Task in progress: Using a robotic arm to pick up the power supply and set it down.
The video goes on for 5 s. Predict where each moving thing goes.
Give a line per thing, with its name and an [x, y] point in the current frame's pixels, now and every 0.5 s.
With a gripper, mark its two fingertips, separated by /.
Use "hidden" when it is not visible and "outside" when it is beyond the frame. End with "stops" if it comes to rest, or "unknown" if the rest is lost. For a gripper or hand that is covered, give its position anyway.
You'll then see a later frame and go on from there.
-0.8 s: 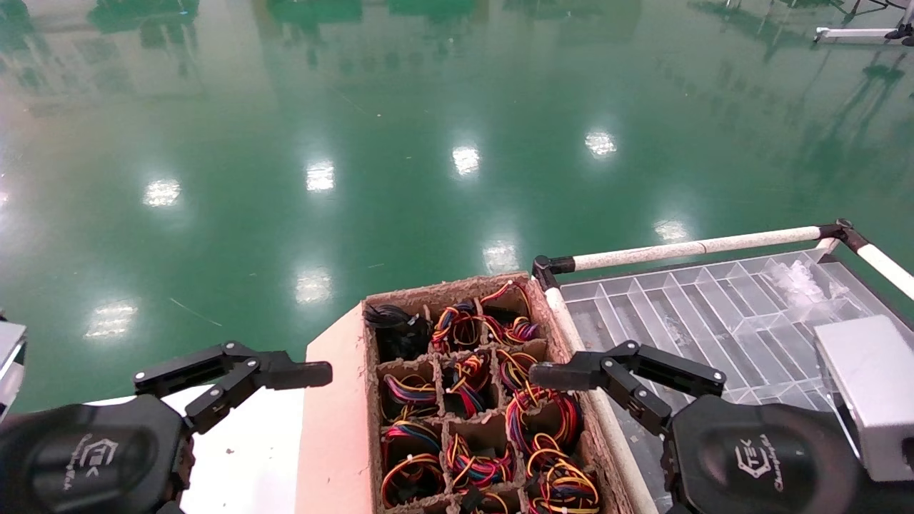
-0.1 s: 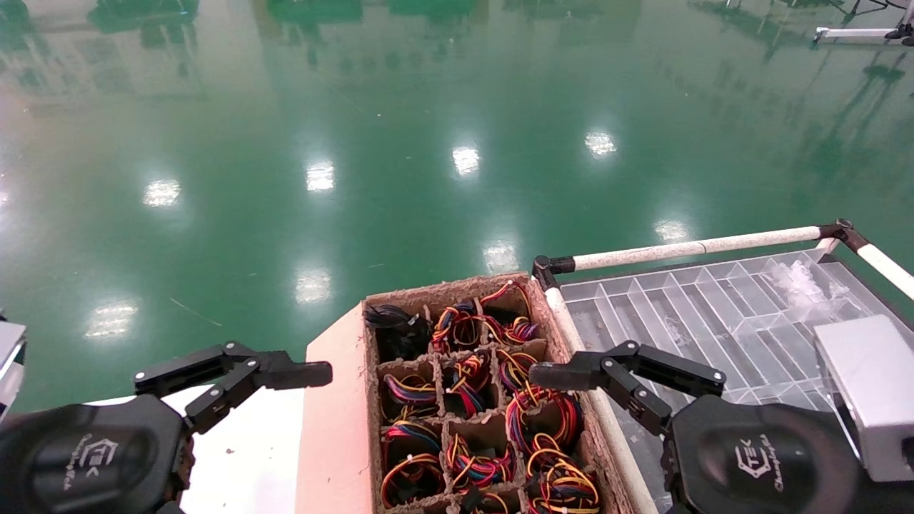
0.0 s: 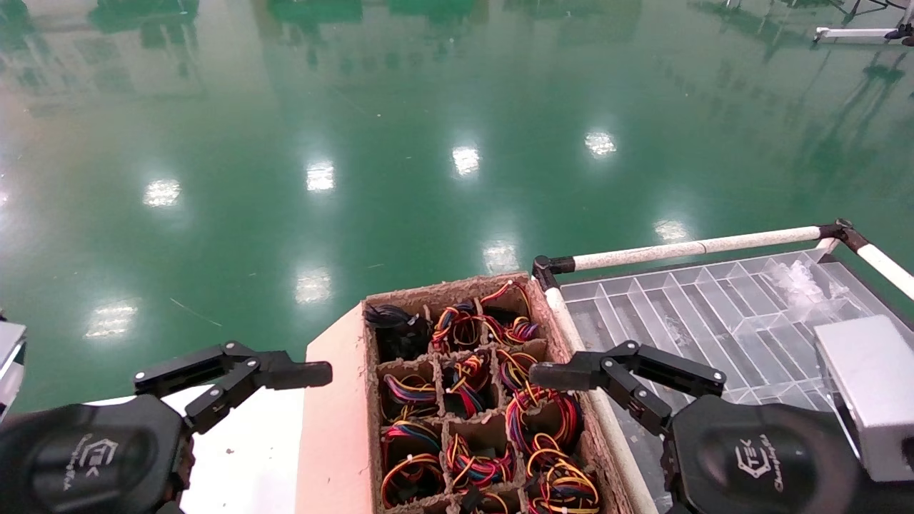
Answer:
grey power supply with coloured cables: [563, 491] [563, 491] [563, 491] [563, 491] [563, 491] [563, 491] [562, 495] [561, 476] [568, 425] [602, 310] [626, 223]
robot's left gripper: outside/[327, 374] outside/[327, 374] outside/[332, 378] [345, 498]/[345, 398] [354, 460]/[354, 427] [355, 447]/[355, 438] [355, 447]/[355, 439] [355, 447]/[355, 439] [355, 452]/[355, 434] [351, 480]/[350, 411] outside/[336, 384]
robot's right gripper: outside/[539, 409] outside/[539, 409] outside/[539, 409] outside/[569, 448] outside/[583, 469] outside/[574, 464] outside/[568, 482] [570, 494]/[570, 478] [570, 357]/[572, 346] [603, 172]/[607, 162] [647, 149]/[651, 140]

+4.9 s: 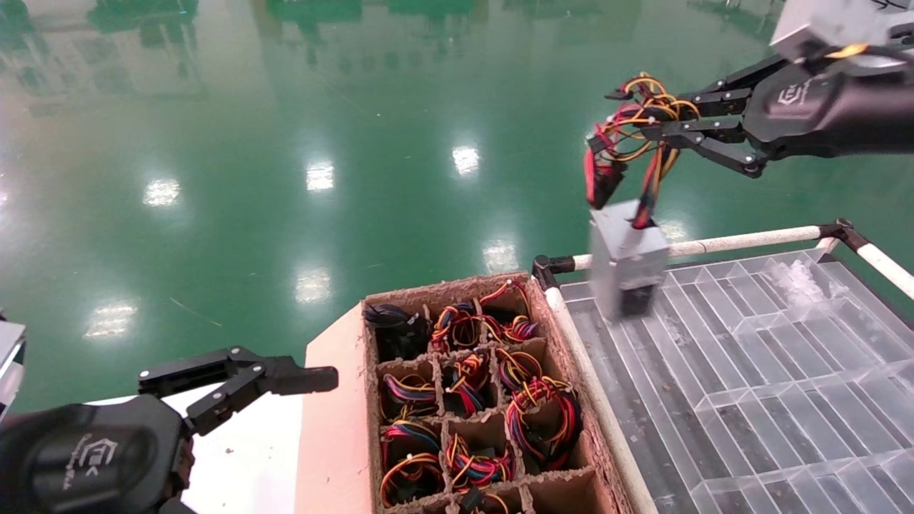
grey power supply with coloured cables: [628, 218] [616, 240] [603, 262] [602, 270] [606, 274] [599, 281] [578, 287] stops
robot's left gripper: [338, 513]/[339, 388] outside/[329, 375] stops
robot's right gripper: [643, 139]/[647, 130] [640, 187]/[642, 179] [610, 211]/[612, 204] [615, 212]/[618, 205] [622, 222]/[626, 216] [622, 229]/[627, 220] [620, 220]/[633, 198] [606, 215]/[633, 177] [586, 234]/[619, 186] [562, 288]/[591, 228] [541, 432]/[553, 333]

